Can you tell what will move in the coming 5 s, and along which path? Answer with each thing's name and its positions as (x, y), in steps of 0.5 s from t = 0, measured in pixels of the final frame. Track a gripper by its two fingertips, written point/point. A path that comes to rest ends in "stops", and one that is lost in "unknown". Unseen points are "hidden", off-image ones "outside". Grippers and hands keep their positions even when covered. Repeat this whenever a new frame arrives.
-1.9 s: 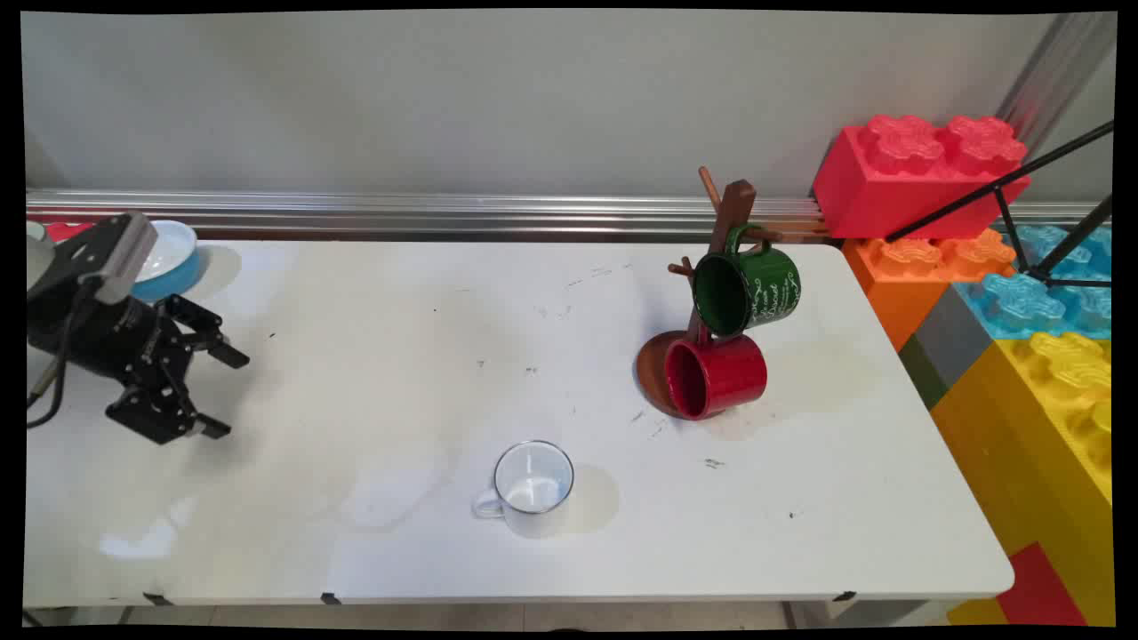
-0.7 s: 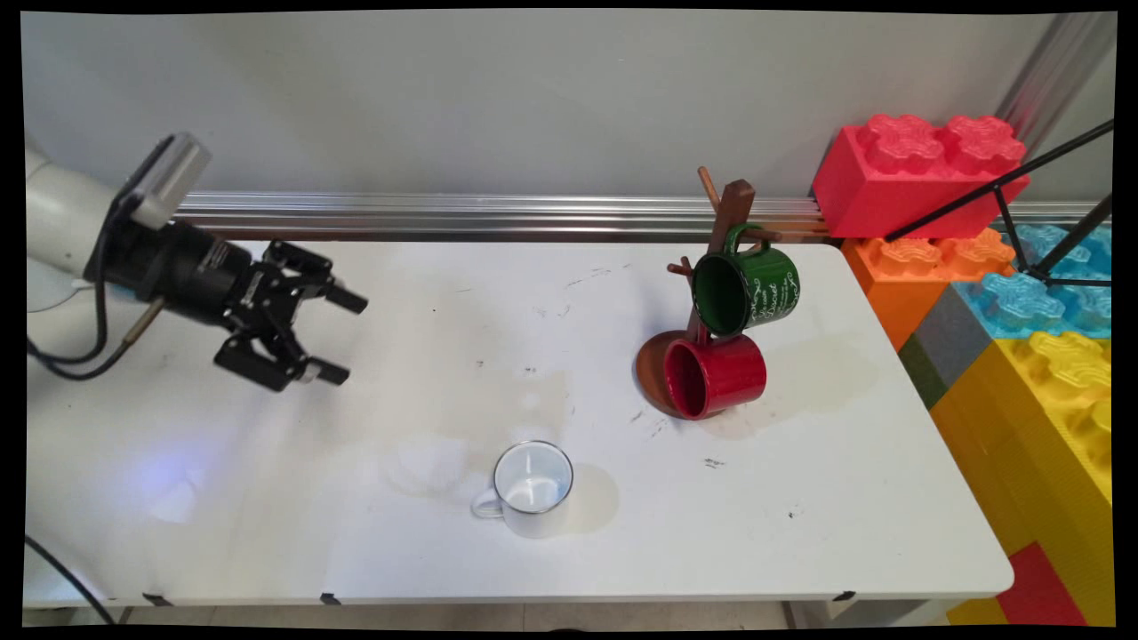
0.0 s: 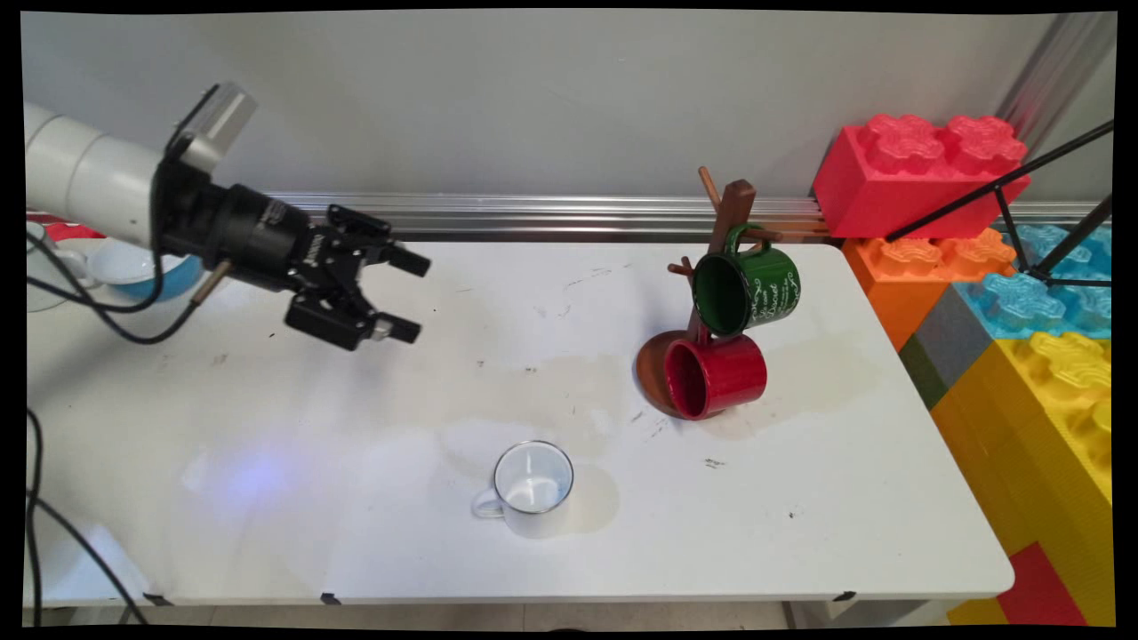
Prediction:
green mug with white lettering: (747, 286) (747, 286) (747, 286) (747, 286) (747, 286) (747, 286) (747, 286) (747, 286) (748, 286) (764, 282) (781, 281)
robot gripper: (427, 268)/(418, 332) (504, 258)/(506, 321) (579, 271)/(587, 324) (655, 286)/(667, 327) (724, 299)/(740, 331) (751, 298)/(769, 332) (770, 293)/(790, 329) (782, 291)/(801, 324) (781, 297)/(789, 310) (779, 300)/(785, 307) (791, 299)/(796, 306)

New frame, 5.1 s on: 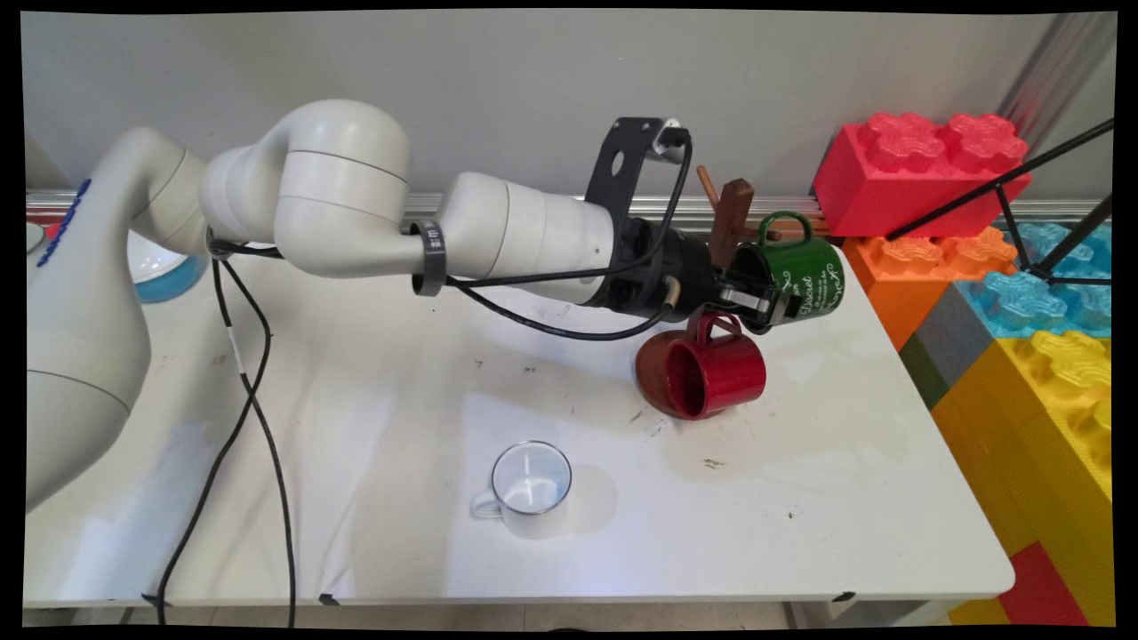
green mug with white lettering: (786, 281) (804, 302) (796, 324) (732, 314) (638, 308) (566, 283) (548, 266) (541, 277) (543, 294) (545, 311) (545, 324)
robot gripper: (795, 299)/(800, 306) (809, 322)/(814, 329) (795, 341)/(800, 348) (728, 329)/(731, 336) (630, 324)/(631, 331) (553, 298)/(551, 305) (534, 284)/(530, 291) (525, 294)/(519, 300) (527, 310)/(521, 316) (529, 326)/(523, 333) (530, 339)/(525, 346)

